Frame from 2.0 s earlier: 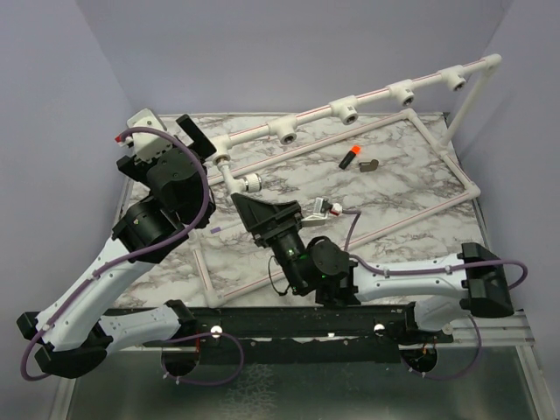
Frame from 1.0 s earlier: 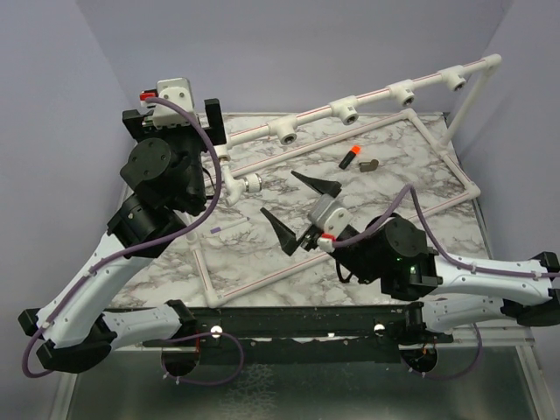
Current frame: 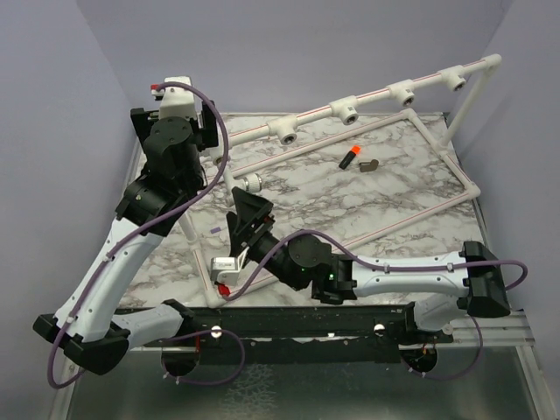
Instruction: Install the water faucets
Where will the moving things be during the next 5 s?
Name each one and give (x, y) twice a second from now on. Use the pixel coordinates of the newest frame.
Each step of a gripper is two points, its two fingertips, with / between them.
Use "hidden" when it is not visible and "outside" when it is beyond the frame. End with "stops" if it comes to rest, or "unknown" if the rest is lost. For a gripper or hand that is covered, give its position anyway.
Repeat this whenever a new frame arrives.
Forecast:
robot's left gripper: (153, 120)/(197, 115) (154, 124)/(194, 113) (154, 124)/(193, 110) (154, 125)/(192, 110) (155, 125)/(193, 110) (162, 126)/(201, 114) (166, 126)/(205, 115) stops
robot's right gripper: (227, 212)/(231, 189) (227, 194)/(232, 176) (229, 184)/(231, 178) (228, 182)/(234, 175) (227, 182)/(236, 177) (228, 182)/(237, 181) (228, 178)/(232, 182) (228, 176)/(232, 183) (245, 169)/(255, 182) (265, 166)/(284, 165) (264, 192)/(288, 160)

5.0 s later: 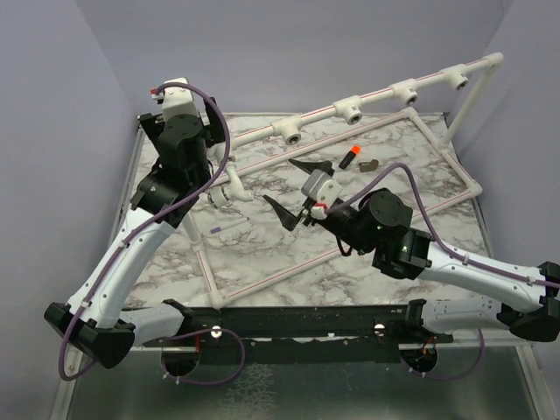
white faucet with chrome knob: (231, 187) (231, 187) (231, 187) (231, 187) (230, 187) (230, 186) (235, 182) (242, 179) (245, 183) (246, 185) (248, 187)
robot's left gripper: (166, 124)/(206, 114) (158, 123)/(198, 113) (157, 130)/(195, 120) (159, 130)/(196, 118) (159, 130)/(196, 119) (161, 131)/(198, 119) (161, 131)/(198, 119) (160, 131)/(197, 118) (160, 133)/(197, 119) (161, 134)/(198, 121) (162, 136)/(200, 123)
robot's right gripper: (264, 195)/(286, 161) (253, 202)/(258, 166) (240, 205)/(235, 179) (230, 196)/(225, 181) (227, 193)/(225, 187) (228, 191)/(233, 183) (231, 184)/(241, 177) (235, 178)/(243, 178) (239, 183)/(243, 188) (242, 182)/(247, 191) (256, 186)/(267, 194)

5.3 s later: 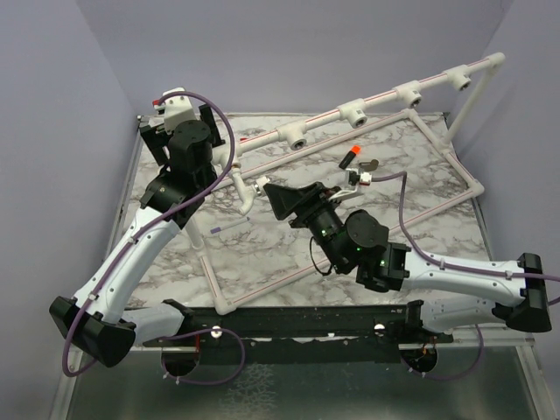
white faucet with chrome knob: (248, 188) (249, 189) (250, 191) (251, 192) (251, 193) (250, 195) (247, 195) (243, 195) (239, 197) stops
robot's left gripper: (161, 136)/(199, 123) (162, 135)/(200, 123) (167, 135)/(206, 126) stops
robot's right gripper: (266, 185)/(282, 187) (267, 194)/(292, 169) (257, 221)/(264, 185) (247, 211)/(244, 186) (243, 202)/(242, 193) (241, 201)/(243, 193) (239, 197)/(247, 188) (238, 192)/(248, 190) (238, 189)/(243, 193) (238, 189)/(240, 195) (240, 191)/(242, 198)

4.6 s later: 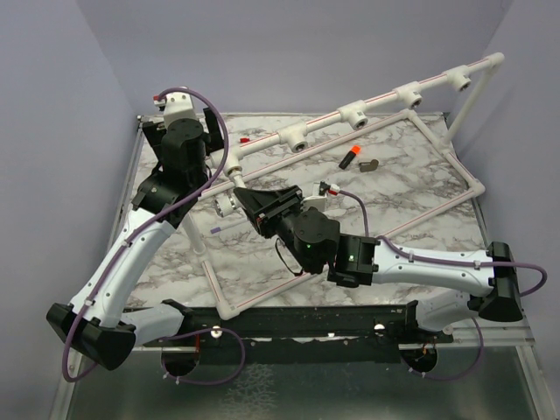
white faucet with chrome knob: (238, 197) (239, 200) (240, 200) (240, 200) (240, 200) (240, 200) (240, 200) (240, 201) (239, 201) (240, 199) (249, 195)
robot's right gripper: (238, 189)/(240, 195) (241, 191)/(244, 201) (258, 195)/(264, 204) (277, 194)/(290, 191) (268, 212)/(289, 181) (262, 222)/(268, 188) (248, 210)/(248, 187) (239, 208)/(238, 196) (238, 205)/(238, 201) (238, 202)/(245, 195) (244, 196)/(254, 193)

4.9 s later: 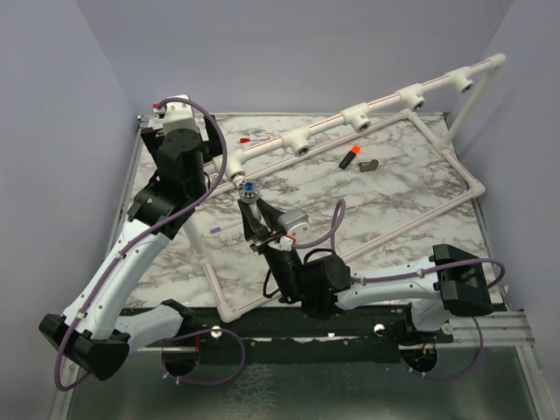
robot's right gripper: (243, 197)/(253, 193) (246, 195)/(253, 196) (247, 195)/(250, 199) (248, 196)/(251, 202) (253, 201)/(262, 209) (275, 202)/(288, 199) (266, 215)/(292, 185) (261, 232)/(268, 197) (253, 215)/(252, 194) (250, 204)/(250, 199) (247, 205)/(249, 199)

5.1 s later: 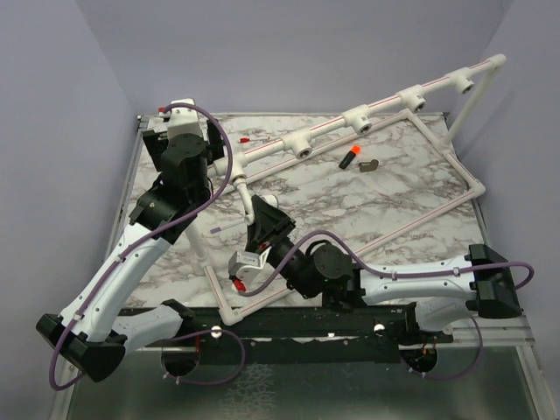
white faucet with chrome knob: (255, 201) (251, 204) (248, 207) (245, 207) stops
robot's right gripper: (246, 205)/(249, 199) (244, 204)/(253, 198) (243, 201)/(250, 200) (242, 198)/(246, 201) (242, 198)/(245, 203) (257, 193)/(267, 204) (272, 195)/(291, 193) (275, 204)/(297, 176) (266, 229)/(271, 194) (254, 224)/(251, 201) (247, 212)/(247, 195)

